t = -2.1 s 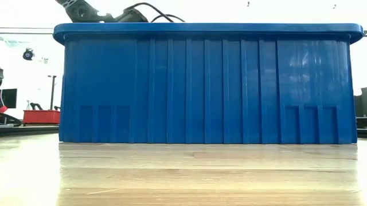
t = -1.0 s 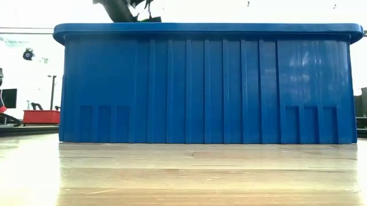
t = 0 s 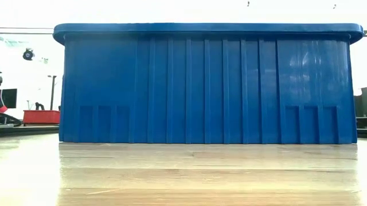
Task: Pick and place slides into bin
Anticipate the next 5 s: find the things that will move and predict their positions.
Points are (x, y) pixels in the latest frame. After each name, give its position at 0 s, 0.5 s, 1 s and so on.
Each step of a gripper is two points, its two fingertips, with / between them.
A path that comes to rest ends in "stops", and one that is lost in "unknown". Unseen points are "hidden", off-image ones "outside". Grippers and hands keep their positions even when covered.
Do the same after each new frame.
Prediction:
left gripper: outside outside outside (96, 5)/(95, 8) (85, 16)/(84, 19) (74, 0)/(72, 2) (79, 0)/(77, 2) (81, 1)/(80, 5) (80, 0)/(79, 3) (81, 0)/(79, 3) (84, 5)/(83, 8)

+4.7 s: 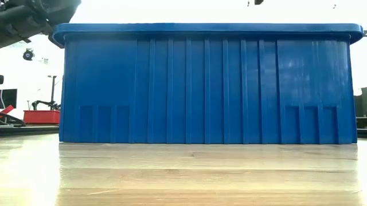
left gripper: (81, 1)/(80, 3) (85, 7)/(85, 11) (86, 10)/(86, 13) (87, 12)/(87, 15) (89, 13)/(88, 16) stops
right gripper: outside outside outside (297, 1)/(296, 5) (293, 10)/(291, 14) (290, 16)/(288, 20) stops

